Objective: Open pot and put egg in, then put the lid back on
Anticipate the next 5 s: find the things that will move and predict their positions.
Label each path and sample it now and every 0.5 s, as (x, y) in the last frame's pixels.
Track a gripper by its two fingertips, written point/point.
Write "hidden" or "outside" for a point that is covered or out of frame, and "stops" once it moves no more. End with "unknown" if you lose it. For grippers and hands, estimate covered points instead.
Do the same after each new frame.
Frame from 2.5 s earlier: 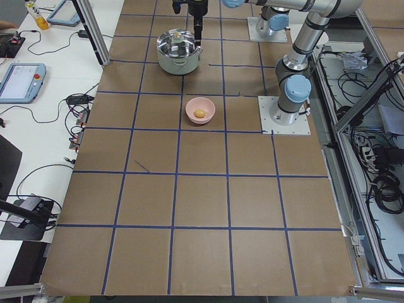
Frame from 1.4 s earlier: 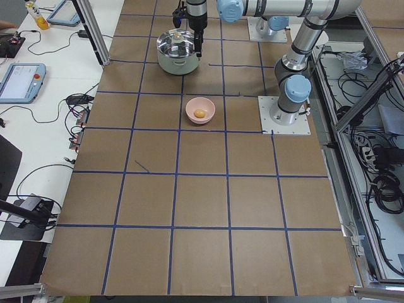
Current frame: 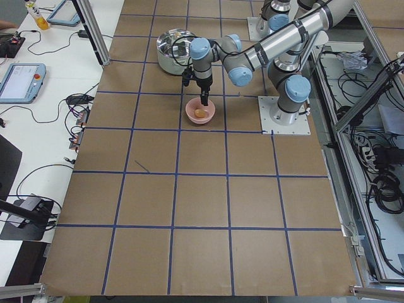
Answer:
brown egg: (200, 114) (200, 114) (200, 114) (200, 114) (200, 114) (200, 114) (200, 114) (200, 114) (200, 115) (199, 113) (195, 105)
robot's left gripper: (206, 105)/(208, 91) (205, 112)/(206, 98) (204, 114)/(205, 101) (203, 116)/(204, 102) (201, 118)/(203, 104) (200, 119)/(202, 106) (201, 119)/(202, 106) (200, 121)/(201, 108) (200, 119)/(201, 112) stops
robot's right gripper: outside outside outside (166, 21)/(165, 13) (166, 35)/(165, 27) (174, 43)/(174, 34) (175, 42)/(175, 34) (178, 42)/(178, 34) (179, 41)/(179, 35) (179, 39)/(179, 34) (183, 13)/(183, 8)

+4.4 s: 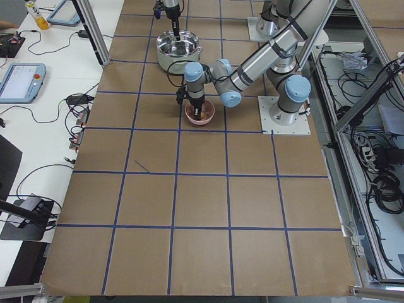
brown egg: (200, 115) (196, 107) (193, 99) (189, 91) (180, 69) (174, 52) (172, 46) (173, 47) hidden hidden hidden
robot's left gripper: (199, 119)/(200, 112) (198, 119)/(199, 112) (195, 115)/(196, 108) (189, 100)/(190, 93) (179, 72)/(179, 65) (170, 52)/(170, 46) (170, 49)/(171, 43) (172, 52)/(173, 46) (175, 56)/(176, 51) (174, 53)/(176, 43) (176, 49)/(178, 38)
robot's right gripper: (179, 40)/(179, 35) (180, 23)/(181, 18) outside outside outside stops

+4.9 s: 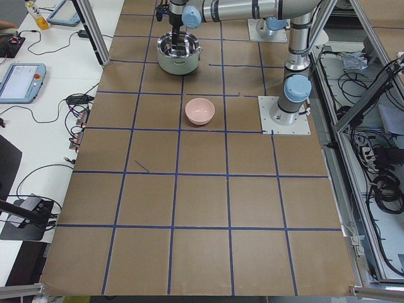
glass pot lid with knob: hidden hidden hidden hidden hidden (181, 4) (178, 26) (176, 36) (177, 40) stops
robot's left gripper: (175, 49)/(176, 38) (191, 46)/(191, 34) (197, 41)/(196, 28) (198, 43)/(197, 30) (197, 45)/(198, 32) stops
robot's right gripper: outside outside outside outside outside outside (180, 25)/(178, 20) (180, 36)/(178, 31) (179, 39)/(177, 34) stops

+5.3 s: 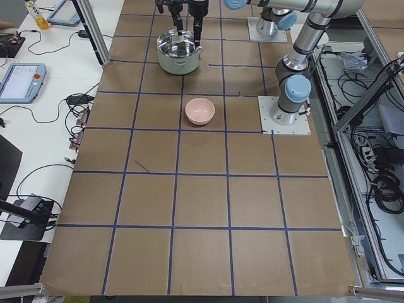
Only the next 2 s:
robot's right gripper: (180, 37)/(176, 27) (188, 8)/outside outside outside outside

